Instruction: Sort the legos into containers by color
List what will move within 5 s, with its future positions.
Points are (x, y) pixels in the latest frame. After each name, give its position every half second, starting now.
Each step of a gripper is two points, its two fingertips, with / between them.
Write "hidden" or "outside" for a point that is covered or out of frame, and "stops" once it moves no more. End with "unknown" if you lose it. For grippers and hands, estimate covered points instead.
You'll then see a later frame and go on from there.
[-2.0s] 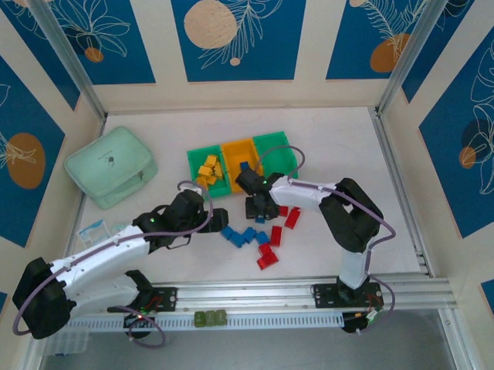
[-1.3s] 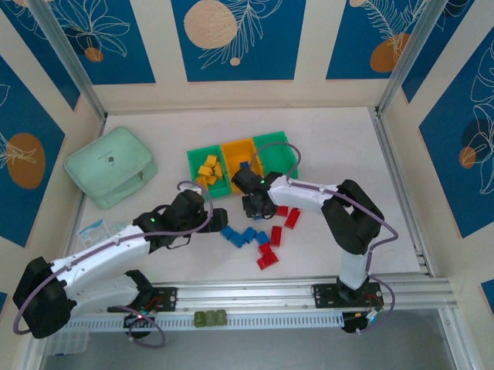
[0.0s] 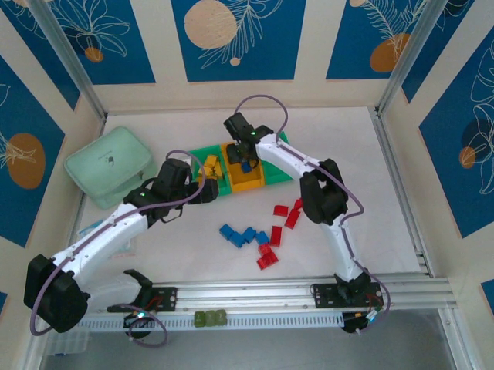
blue lego brick: (262, 238) (262, 238) (262, 238) (262, 238) (262, 238) (256, 236) (256, 189) (242, 163) (236, 175) stops
robot's left gripper: (186, 189)/(212, 186) (190, 193)/(215, 190) (194, 215)/(220, 214) (194, 225)/(219, 222) (193, 225)/(219, 222) (193, 225)/(218, 221) (192, 211)/(219, 210) (181, 199)/(209, 196) (180, 198)/(207, 195) (184, 203)/(210, 200) (188, 220)/(214, 218)
robot's right gripper: (235, 157)/(248, 154) (245, 172)/(260, 167) (250, 215)/(266, 207) (257, 237)/(272, 229) (259, 241)/(270, 233) (258, 237)/(266, 232) (254, 197)/(263, 193) (239, 162)/(248, 159) (236, 159)/(249, 155) (241, 188)/(257, 181) (247, 226)/(265, 221)

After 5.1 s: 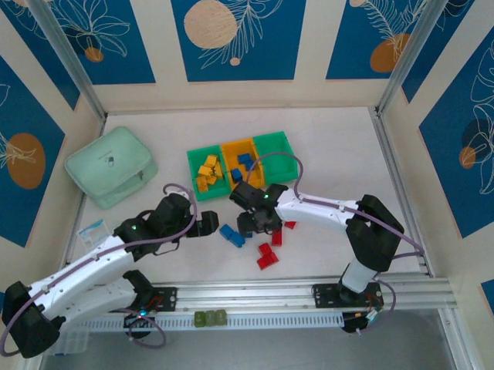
blue lego brick: (247, 230) (247, 230) (250, 229) (251, 209) (248, 173) (245, 162) (243, 163) stops
robot's left gripper: (189, 222)/(214, 219) (189, 224)/(214, 221) (189, 224)/(215, 221) (190, 218)/(217, 215) (186, 204)/(213, 202) (184, 202)/(210, 197) (186, 202)/(211, 198) (183, 219)/(207, 214) (187, 232)/(211, 226) stops
robot's right gripper: (248, 229)/(266, 224) (242, 227)/(258, 225) (247, 229)/(255, 227) (250, 209)/(258, 208) (244, 169)/(252, 167) (240, 160)/(252, 158) (240, 168)/(255, 163) (235, 221)/(251, 211) (233, 241)/(249, 230) (236, 244)/(247, 235) (238, 241)/(245, 236)

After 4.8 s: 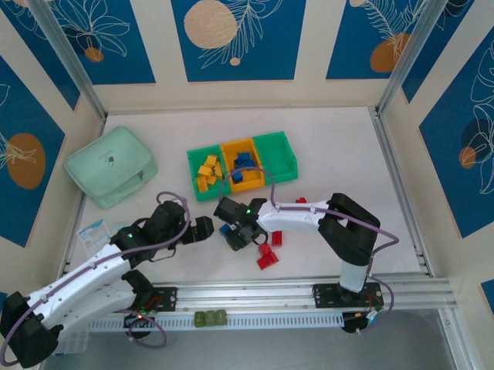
blue lego brick: (239, 240) (241, 213) (243, 187) (246, 164) (248, 169) (251, 174) stops
robot's left gripper: (185, 231)/(210, 226) (186, 228)/(211, 223) (189, 206)/(215, 203) (186, 196)/(212, 192) (185, 196)/(211, 192) (178, 211)/(204, 206) (172, 226)/(197, 219) (171, 226)/(196, 219) (171, 225)/(197, 218) (177, 211)/(203, 206) (183, 201)/(209, 196)
robot's right gripper: (237, 242)/(245, 236) (242, 231)/(249, 226) (250, 182)/(258, 180) (238, 159)/(250, 157) (240, 165)/(255, 161) (233, 209)/(250, 200) (223, 238)/(238, 226) (222, 234)/(231, 226) (224, 222)/(231, 217) (233, 163)/(241, 160) (232, 153)/(244, 149)

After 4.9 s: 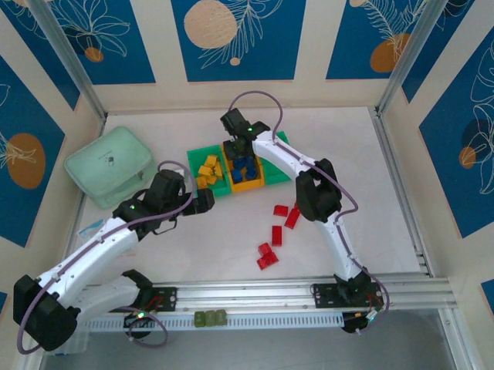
small red lego brick: (299, 203) (299, 203) (299, 203) (299, 203) (299, 203) (299, 203) (299, 203) (286, 169) (272, 157) (266, 156) (263, 156)
robot's left gripper: (182, 201)/(209, 197) (185, 201)/(211, 196) (197, 204)/(221, 202) (211, 209)/(235, 209) (216, 212)/(240, 212) (217, 210)/(241, 210) (216, 208)/(241, 209) (205, 198)/(231, 198) (198, 190)/(224, 189) (201, 192)/(227, 190) (215, 204)/(240, 205)
robot's right gripper: (232, 154)/(242, 150) (236, 157)/(251, 152) (258, 179)/(277, 175) (282, 202)/(303, 203) (291, 199)/(311, 203) (292, 201)/(304, 203) (295, 200)/(301, 201) (281, 164)/(287, 164) (269, 158)/(281, 158) (280, 164)/(295, 164) (288, 206)/(308, 209)

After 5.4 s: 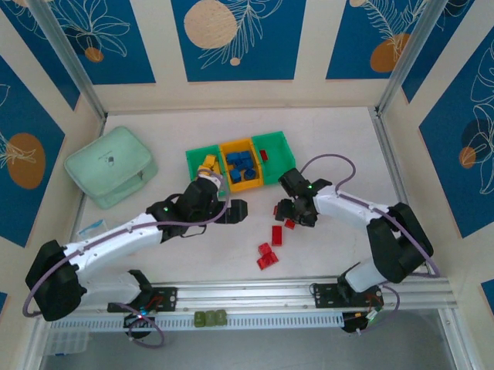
long red lego brick: (293, 219) (293, 219) (296, 220) (294, 191) (276, 156) (276, 158) (276, 159) (276, 160) (276, 160) (276, 160) hidden
red lego brick: (281, 210) (281, 210) (281, 210) (281, 210) (281, 210) (281, 210) (281, 210) (281, 210) (281, 210) (282, 204) (283, 190)
robot's left gripper: (220, 207)/(244, 208) (221, 206)/(246, 207) (221, 207)/(246, 208) (221, 200)/(246, 201) (211, 190)/(236, 190) (207, 190)/(232, 189) (211, 194)/(236, 193) (220, 202)/(244, 202) (219, 205)/(244, 204) (220, 204)/(244, 204) (219, 199)/(244, 199)
robot's right gripper: (284, 217)/(303, 220) (288, 219)/(301, 222) (293, 222)/(302, 223) (290, 190)/(299, 191) (273, 158)/(283, 158) (273, 158)/(287, 158) (284, 181)/(302, 183) (274, 202)/(295, 203) (273, 210)/(290, 211) (276, 210)/(288, 210) (279, 189)/(291, 189)

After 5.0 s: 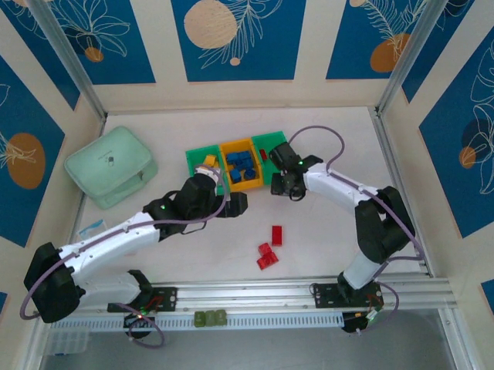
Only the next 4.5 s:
red lego brick: (283, 190) (278, 178) (273, 166) stops
long red lego brick: (276, 236) (276, 236) (276, 236) (276, 236) (276, 236) (276, 236) (276, 236) (278, 227) (281, 202) (279, 167)
robot's left gripper: (219, 199)/(244, 200) (211, 191)/(237, 191) (208, 190)/(234, 189) (211, 191)/(236, 190) (220, 200)/(244, 200) (222, 207)/(246, 206) (221, 207)/(245, 206) (221, 208)/(245, 207) (215, 198)/(240, 197) (202, 193)/(228, 191)
robot's right gripper: (279, 190)/(291, 190) (278, 156)/(289, 156) (271, 154)/(287, 154) (276, 162)/(294, 163) (275, 200)/(296, 200) (267, 220)/(289, 219) (272, 232)/(286, 231) (274, 231)/(283, 230) (280, 194)/(288, 194) (277, 158)/(286, 158)

